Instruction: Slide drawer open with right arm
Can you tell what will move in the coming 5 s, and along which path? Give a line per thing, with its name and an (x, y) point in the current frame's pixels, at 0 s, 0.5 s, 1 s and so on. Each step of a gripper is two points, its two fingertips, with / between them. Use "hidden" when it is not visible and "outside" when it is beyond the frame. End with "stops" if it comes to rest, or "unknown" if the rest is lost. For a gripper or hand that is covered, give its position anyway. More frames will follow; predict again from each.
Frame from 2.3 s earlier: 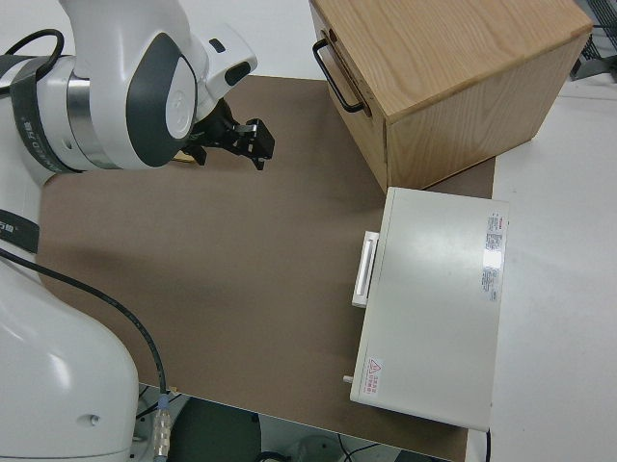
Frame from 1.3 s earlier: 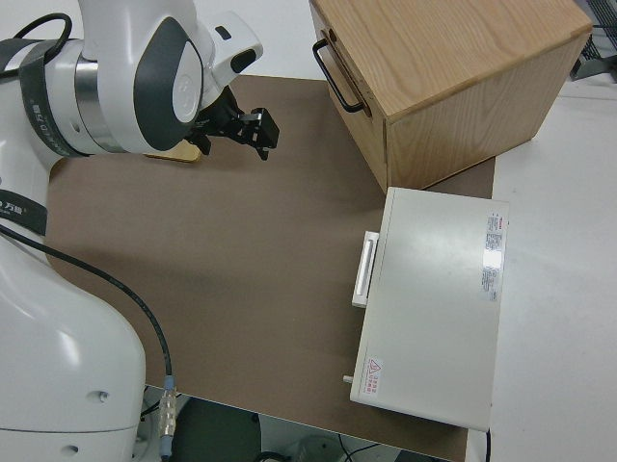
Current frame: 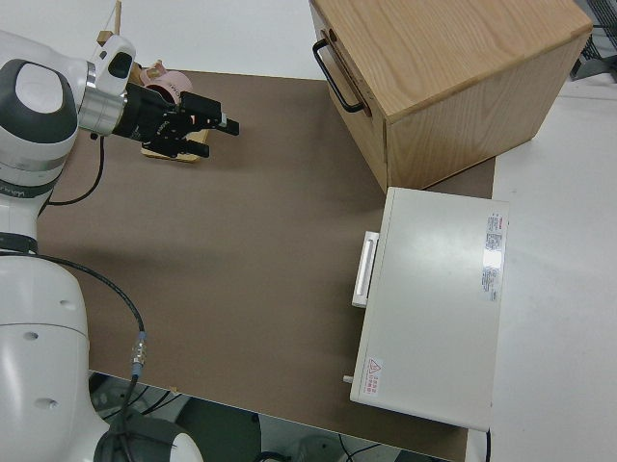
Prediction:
robot's right gripper: (238, 131)/(212, 153) (237, 112)/(227, 145) (244, 94)/(246, 131) (249, 83)/(257, 120) (268, 77)/(276, 113) (294, 68)/(301, 103) (310, 59)/(317, 94) (327, 55)/(333, 88) (334, 57)/(338, 83) (338, 68)/(339, 76) (337, 70)/(338, 76)

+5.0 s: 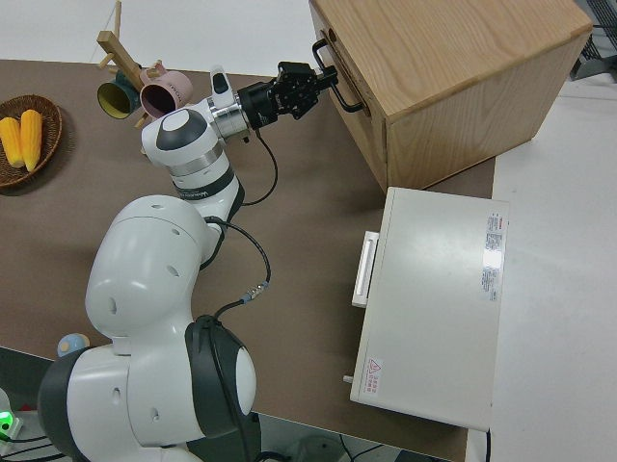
wooden drawer with black handle: (420, 46) (397, 59) (373, 71) (350, 83) (331, 93) (313, 102) (304, 107) (297, 111) (292, 113) stops
small green tissue pack: hidden hidden hidden (325, 113) (307, 123) (289, 132) (282, 137) (274, 141) stops
robot's right gripper: (337, 70)/(338, 76) (326, 75)/(326, 82) (294, 91)/(295, 97) (261, 109)/(262, 115) (238, 122)/(239, 128) (224, 130)/(225, 136) (219, 133)/(220, 139) (206, 142)/(207, 147) (205, 142)/(206, 148) (192, 139)/(196, 159) (187, 136)/(192, 162)

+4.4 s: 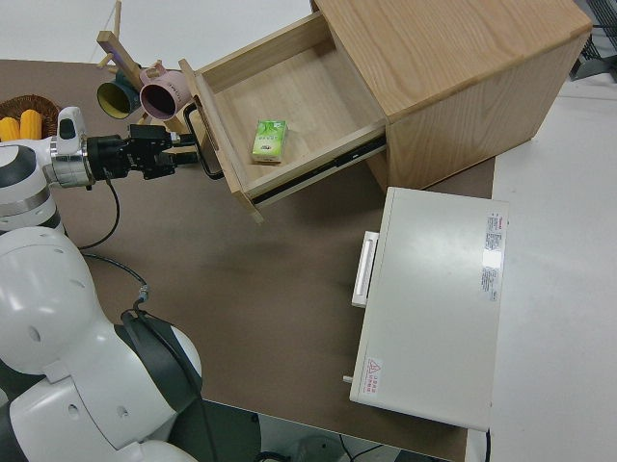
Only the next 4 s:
robot's right gripper: (195, 141)/(198, 157) (188, 136)/(193, 162) (178, 139)/(184, 165) (164, 147)/(169, 172) (155, 130)/(142, 154) (177, 137)/(142, 149) (234, 147)/(182, 144) (281, 163)/(225, 151) (281, 167)/(225, 154)

